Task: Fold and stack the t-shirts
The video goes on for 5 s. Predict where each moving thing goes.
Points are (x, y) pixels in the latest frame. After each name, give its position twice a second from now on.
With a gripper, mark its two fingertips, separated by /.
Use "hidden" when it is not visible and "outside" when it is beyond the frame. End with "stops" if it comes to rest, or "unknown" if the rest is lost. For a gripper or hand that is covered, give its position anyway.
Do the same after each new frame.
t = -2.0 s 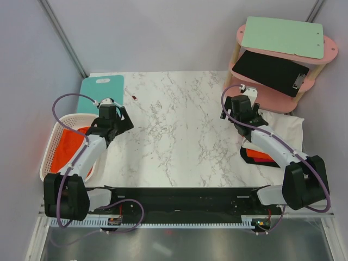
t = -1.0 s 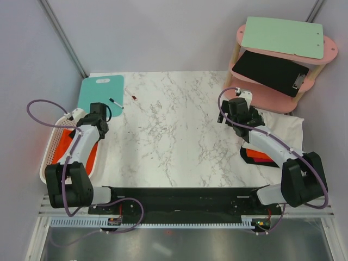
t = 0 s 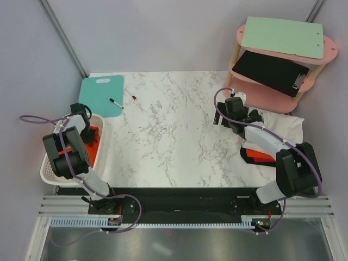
orange t-shirt: (78, 149) (80, 128) (134, 119) (179, 129) (182, 136) (181, 136) (181, 135) (183, 135) (241, 109) (188, 114) (180, 114)
robot's left gripper: (91, 145)/(91, 145) (83, 132)/(84, 132) (135, 112)/(135, 112) (183, 130)/(186, 130) (176, 129)/(193, 129) (173, 130)/(190, 131) (168, 130)/(185, 131) (160, 133)/(177, 135) (144, 129)/(161, 127) (133, 129)/(150, 126) (137, 134)/(154, 132)
robot's right gripper: (217, 119)/(234, 122) (216, 119)/(233, 122) (218, 113)/(236, 116) (217, 115)/(235, 118) (208, 129)/(222, 132) (200, 141)/(210, 145) (198, 145)/(202, 147) (200, 131)/(200, 131) (235, 67)/(235, 67) (156, 114)/(160, 113) (190, 97)/(204, 96)

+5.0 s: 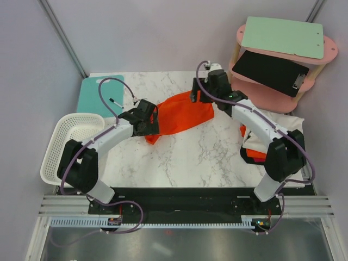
orange t-shirt: (179, 114) (179, 114) (184, 111) (224, 96) (231, 92) (171, 117) (166, 121) (166, 121) (166, 121) (166, 120) (166, 125)
robot's left gripper: (137, 134)/(154, 132) (137, 129)/(154, 127) (136, 130)/(154, 127) (134, 130)/(152, 127) (129, 129)/(147, 126) (110, 132)/(129, 125) (136, 132)/(153, 129) (137, 131)/(154, 127) (137, 131)/(154, 127) (134, 129)/(151, 126) (135, 134)/(152, 129)
robot's right gripper: (190, 97)/(204, 96) (200, 109)/(214, 110) (209, 105)/(209, 105) (256, 56)/(256, 56) (182, 43)/(182, 43) (135, 130)/(143, 124) (175, 92)/(187, 90) (176, 115)/(186, 114) (177, 123)/(183, 123) (178, 122)/(178, 122) (156, 163)/(159, 160)

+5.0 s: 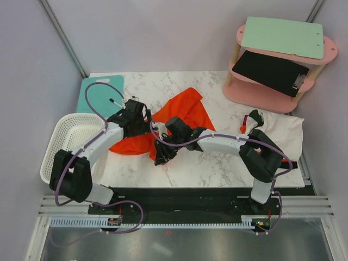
orange t-shirt: (166, 125) (166, 127) (167, 127) (167, 127) (169, 125) (169, 125) (173, 125) (187, 123) (163, 133) (175, 150) (174, 149)
robot's left gripper: (135, 134)/(152, 129) (138, 145)/(154, 139) (144, 156)/(157, 151) (157, 160)/(157, 160) (152, 150)/(152, 150) (149, 151)/(149, 151) (144, 145)/(144, 145) (134, 117)/(134, 117) (83, 121)/(83, 121) (97, 85)/(97, 85) (133, 103)/(133, 103)
robot's right gripper: (156, 163)/(159, 160) (161, 148)/(171, 141) (183, 124)/(198, 121) (193, 109)/(208, 111) (196, 98)/(209, 102) (197, 96)/(200, 98) (204, 100)/(204, 100) (227, 74)/(227, 74) (263, 95)/(263, 95) (251, 79)/(251, 79) (223, 100)/(223, 100)

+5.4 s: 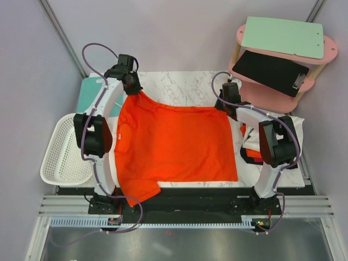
orange t-shirt: (171, 146) (171, 147) (171, 151) (171, 153) (171, 154) (171, 154) (171, 154) (172, 148) (173, 139) (173, 136) (173, 136)
robot's left gripper: (139, 93)/(139, 93) (134, 105)/(134, 105) (130, 117)/(130, 117) (131, 126)/(131, 126) (117, 145)/(134, 137) (120, 133)/(136, 127) (136, 134)/(136, 134) (140, 132)/(140, 132) (142, 116)/(142, 116) (126, 124)/(144, 122) (131, 159)/(147, 155)
robot's right gripper: (218, 104)/(218, 104) (222, 102)/(222, 102) (224, 115)/(224, 115) (225, 126)/(225, 126) (224, 128)/(224, 128) (218, 126)/(234, 128) (209, 124)/(209, 124) (208, 119)/(208, 119) (206, 107)/(206, 107) (215, 109)/(227, 110) (226, 146)/(238, 149)

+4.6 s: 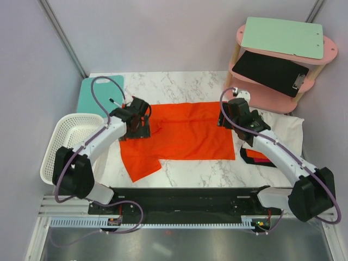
orange t-shirt: (173, 136) (173, 136) (173, 136) (173, 136) (173, 136) (172, 136) (172, 135) (172, 131) (176, 125) stops
robot's left gripper: (126, 139)/(144, 136) (131, 159)/(148, 154) (131, 158)/(147, 154) (128, 168)/(144, 163) (130, 174)/(145, 169) (134, 182)/(149, 178) (145, 180)/(145, 180) (145, 156)/(145, 156) (137, 132)/(137, 132) (140, 122)/(140, 122) (137, 118)/(137, 118)
robot's right gripper: (219, 119)/(233, 121) (227, 152)/(238, 155) (226, 156)/(236, 159) (230, 154)/(230, 154) (228, 151)/(228, 151) (226, 150)/(226, 150) (225, 149)/(225, 149) (223, 136)/(223, 136) (224, 123)/(224, 123) (224, 121)/(224, 121) (222, 120)/(224, 120)

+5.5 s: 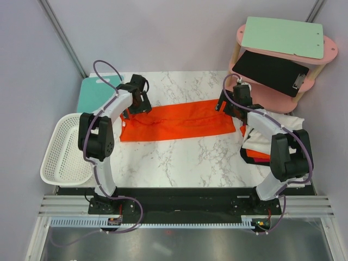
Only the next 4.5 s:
orange t-shirt: (177, 121) (177, 121) (177, 121) (177, 121) (177, 121) (177, 122) (182, 127) (187, 133) stops
robot's left gripper: (130, 119)/(146, 113) (146, 131)/(146, 131) (152, 127)/(152, 127) (152, 114)/(152, 114) (145, 114)/(145, 114) (142, 136)/(142, 136) (142, 137)/(142, 137) (144, 124)/(144, 124) (153, 106)/(153, 106) (154, 113)/(154, 113)
robot's right gripper: (216, 107)/(231, 113) (211, 105)/(227, 109) (211, 105)/(227, 109) (211, 106)/(227, 110) (201, 109)/(215, 109) (207, 104)/(207, 104) (212, 109)/(212, 109) (217, 135)/(217, 135) (198, 155)/(198, 155) (187, 121)/(187, 121)

